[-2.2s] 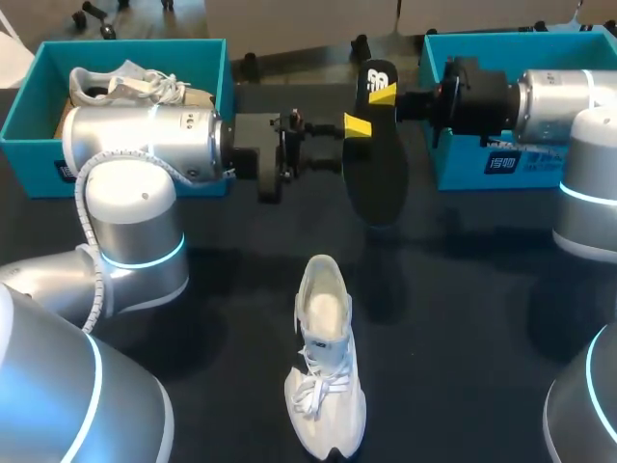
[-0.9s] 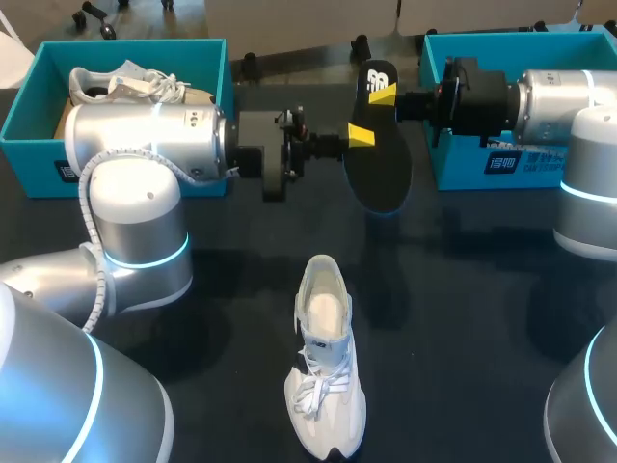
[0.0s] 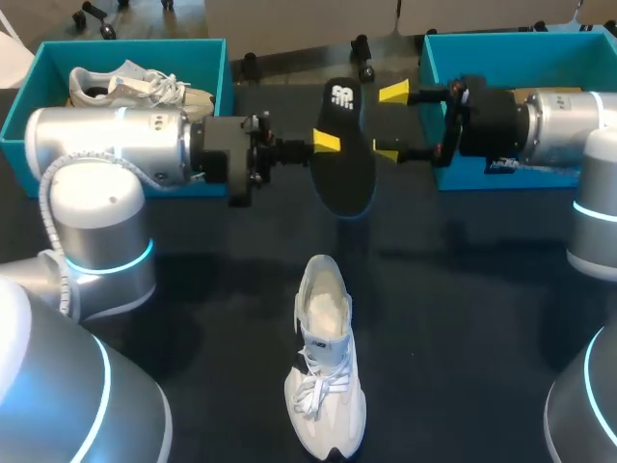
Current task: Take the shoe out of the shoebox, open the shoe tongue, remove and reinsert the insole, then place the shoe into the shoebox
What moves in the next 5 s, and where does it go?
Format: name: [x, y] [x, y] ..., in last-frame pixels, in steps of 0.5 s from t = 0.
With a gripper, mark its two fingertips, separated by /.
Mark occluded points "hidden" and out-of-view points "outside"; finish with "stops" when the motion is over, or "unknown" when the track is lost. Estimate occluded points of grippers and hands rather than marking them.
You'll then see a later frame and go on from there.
black and blue insole: [343, 151] [307, 168] [299, 162] [292, 155] [285, 146] [284, 146] [289, 164] [296, 171] [302, 174] [308, 176] [312, 176]
robot's left gripper: [337, 147]/[336, 150] [302, 157]/[302, 160] [291, 155]/[290, 159] [292, 156]/[291, 160] [276, 145]/[275, 148] [279, 139]/[278, 140] [284, 153]/[284, 152] [294, 157]/[295, 155] [299, 157]/[299, 155] [304, 153]/[304, 150] [307, 152]/[307, 149]

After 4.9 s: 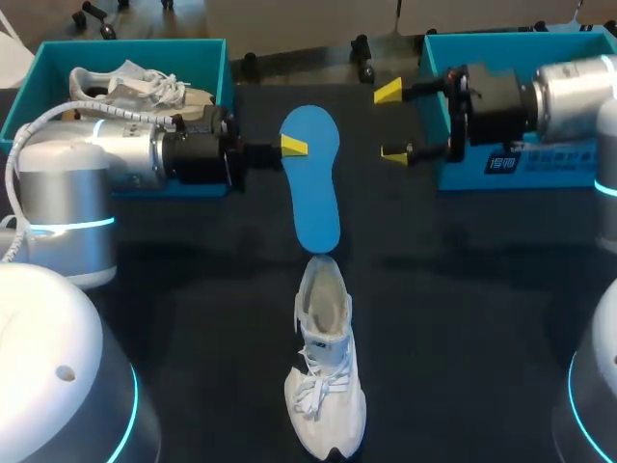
robot's right gripper: [373, 100]/[381, 148] [353, 77]/[380, 132] [325, 82]/[372, 131] [309, 113]/[373, 142] [301, 103]/[369, 122] [280, 114]/[350, 117] [255, 114]/[325, 118] [291, 122]/[357, 138] [309, 132]/[365, 156] [318, 132]/[361, 169] [333, 134]/[365, 169]

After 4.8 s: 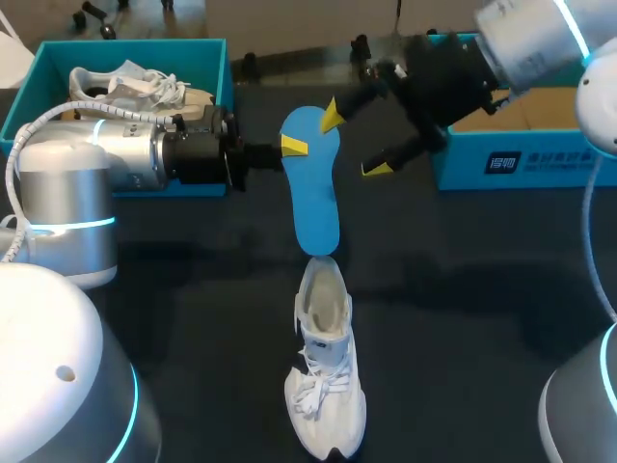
black and blue insole: [312, 177] [312, 170] [306, 153] [296, 128] [293, 118] [291, 121] [288, 128] [287, 136] [288, 128] [290, 122] [293, 123]
robot's left gripper: [307, 152]/[307, 149] [307, 152]/[307, 149] [302, 131]/[301, 129] [289, 123]/[289, 123] [290, 121]/[290, 122] [286, 132]/[286, 135] [285, 134]/[285, 138] [283, 137]/[283, 140] [282, 129]/[282, 132] [287, 119]/[287, 122] [288, 121]/[288, 123]
robot's right gripper: [323, 131]/[360, 168] [356, 141]/[375, 177] [366, 141]/[368, 181] stops

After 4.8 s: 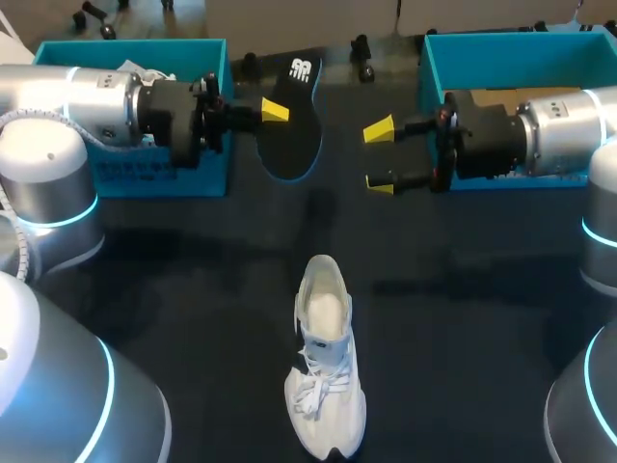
black and blue insole: [292, 120] [295, 129] [304, 135] [315, 138] [318, 138] [322, 138] stops
robot's left gripper: [288, 117]/[288, 120] [289, 128]/[289, 130] [302, 135]/[301, 137] [311, 136]/[311, 138] [313, 135]/[312, 137] [318, 135]/[318, 138] stops
robot's right gripper: [364, 140]/[366, 180] [364, 140]/[366, 181] [351, 149]/[356, 183] [338, 150]/[343, 168] [331, 147]/[335, 161] [324, 148]/[329, 163] [318, 143]/[326, 170] [314, 146]/[321, 165] [323, 153]/[327, 166] stops

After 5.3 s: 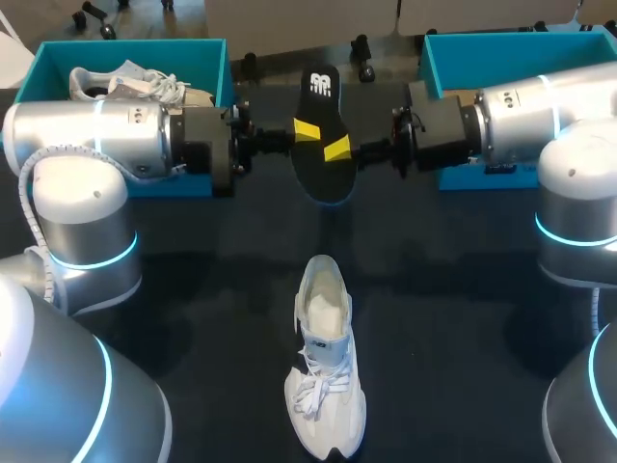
black and blue insole: [323, 138] [325, 140] [326, 138] [327, 135] [334, 141] [334, 147] [340, 164] [339, 174] [329, 188] [325, 196] [318, 204]
robot's left gripper: [319, 135]/[319, 137] [313, 128]/[311, 146] [292, 120]/[278, 163] [285, 133]/[265, 180] [264, 148]/[236, 198] [267, 168]/[234, 217] [264, 219]/[238, 270] [260, 226]/[234, 278] [255, 257]/[242, 306] [264, 265]/[252, 311] [269, 274]/[258, 319]
robot's right gripper: [325, 158]/[326, 159] [329, 159]/[329, 160] [336, 159]/[336, 161] [333, 165]/[333, 165] [340, 178]/[341, 179] [338, 185]/[338, 185] [346, 209]/[346, 208] [344, 216]/[344, 215] [330, 234]/[330, 233] [325, 244]/[325, 243] [317, 251]/[317, 250]

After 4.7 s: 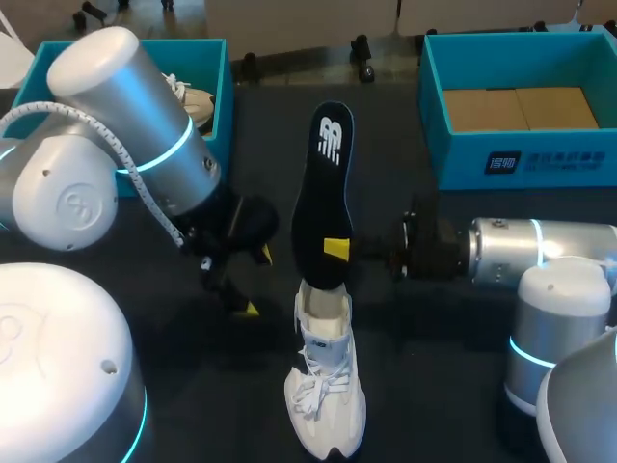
black and blue insole: [324, 200] [315, 206] [312, 215] [318, 220] [327, 218] [330, 217] [331, 218] [331, 223] [330, 229] [329, 234] [330, 240]
robot's left gripper: [265, 267]/[253, 313] [271, 277]/[261, 322] [273, 276]/[263, 321] [273, 276]/[263, 321] [273, 282]/[263, 328] [272, 287]/[263, 333] stops
robot's right gripper: [324, 246]/[324, 245] [312, 253]/[312, 252] [309, 260]/[310, 259] [317, 268]/[317, 266] [327, 260]/[327, 259] [328, 257]/[328, 256] [329, 259]/[330, 258] [328, 262]/[328, 261] [327, 269]/[327, 268] [325, 274]/[325, 273] [327, 277]/[328, 276]

